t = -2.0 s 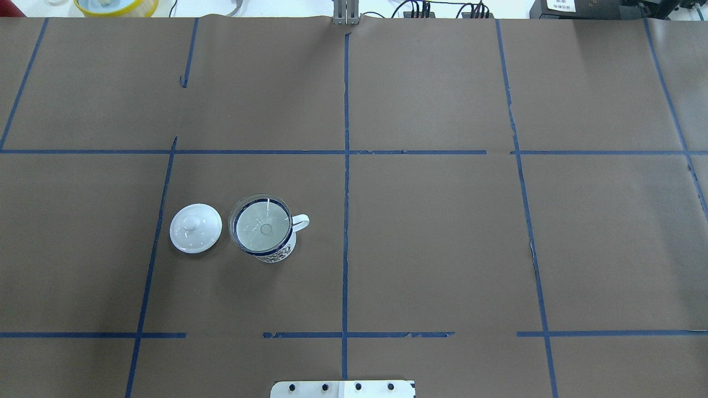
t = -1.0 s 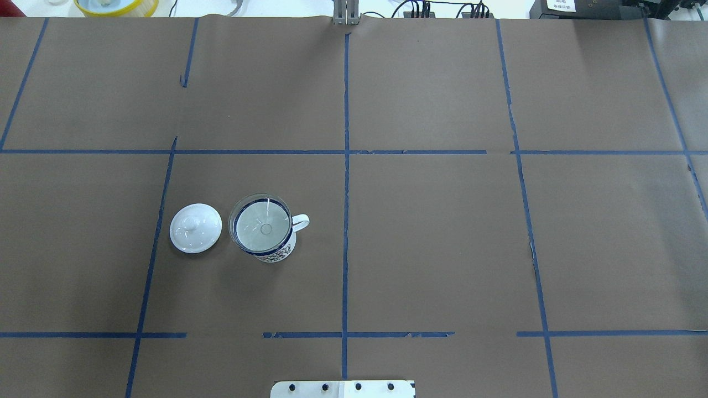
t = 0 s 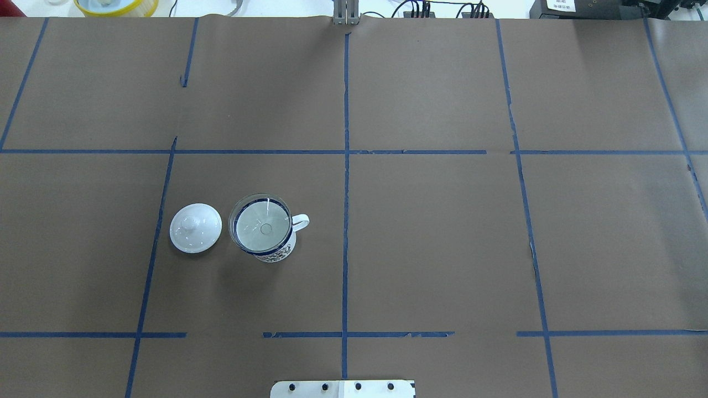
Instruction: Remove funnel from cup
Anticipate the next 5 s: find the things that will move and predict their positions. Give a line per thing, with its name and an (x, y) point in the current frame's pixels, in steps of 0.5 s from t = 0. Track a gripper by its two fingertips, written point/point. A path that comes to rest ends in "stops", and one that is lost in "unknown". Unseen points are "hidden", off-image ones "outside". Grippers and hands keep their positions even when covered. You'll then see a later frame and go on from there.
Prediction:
clear glass funnel: (261, 224) (261, 224) (261, 224) (261, 224) (261, 224) (261, 224) (253, 214) (240, 199) (234, 165) (251, 105) (240, 102)
robot's left gripper: outside (110, 120)/(152, 118) (239, 176)/(286, 164) (271, 215)/(317, 204) (271, 221)/(312, 212) (275, 221)/(306, 215) (290, 217)/(292, 217) (274, 188)/(276, 188) (265, 118)/(267, 117) (265, 76)/(266, 74) (246, 73)/(246, 72)

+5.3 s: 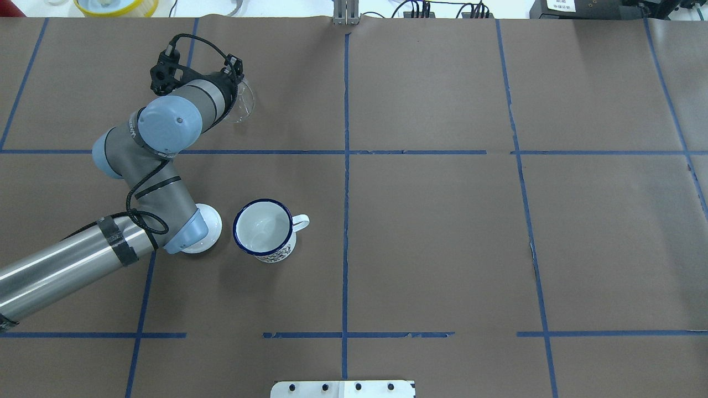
robot's left gripper: (239, 79)/(239, 77) (232, 87)/(241, 69) (228, 82)/(254, 54) (184, 87)/(230, 74) (122, 124)/(176, 122) (132, 170)/(180, 169) (162, 205)/(204, 206) (167, 219)/(208, 220) (179, 222)/(203, 223) stops

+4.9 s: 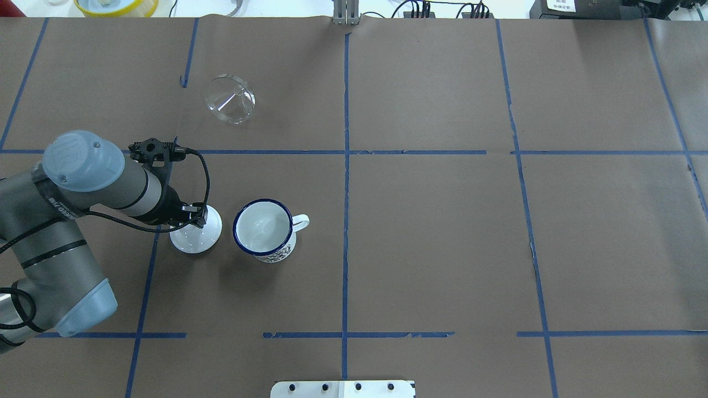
white lid with knob: (196, 228) (196, 228) (194, 224) (215, 218) (244, 211) (262, 212) (265, 219) (261, 222) stops
robot's left gripper: (181, 223)/(204, 224) (183, 224)/(203, 224) (185, 220)/(201, 221) (169, 189)/(188, 189) (216, 187)/(237, 183) (259, 207)/(277, 203) (255, 214)/(273, 211) (251, 216)/(269, 213) (253, 219)/(271, 216) (253, 223)/(270, 220) (247, 224)/(272, 220)

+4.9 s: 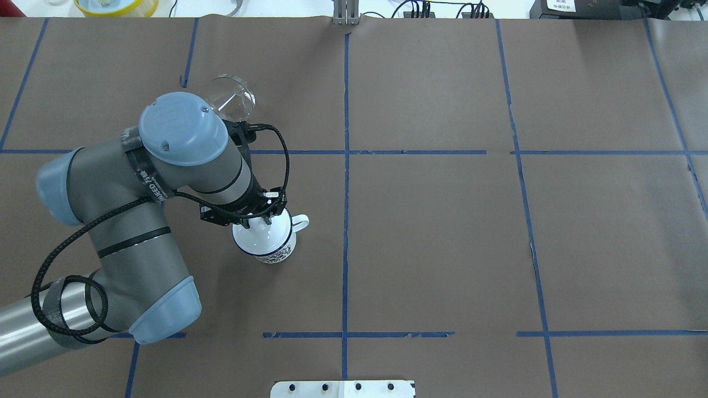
robot's left gripper: (250, 224)/(270, 220) (232, 215)/(281, 207) (157, 159)/(207, 161) outside/(46, 128) outside outside outside outside outside stops

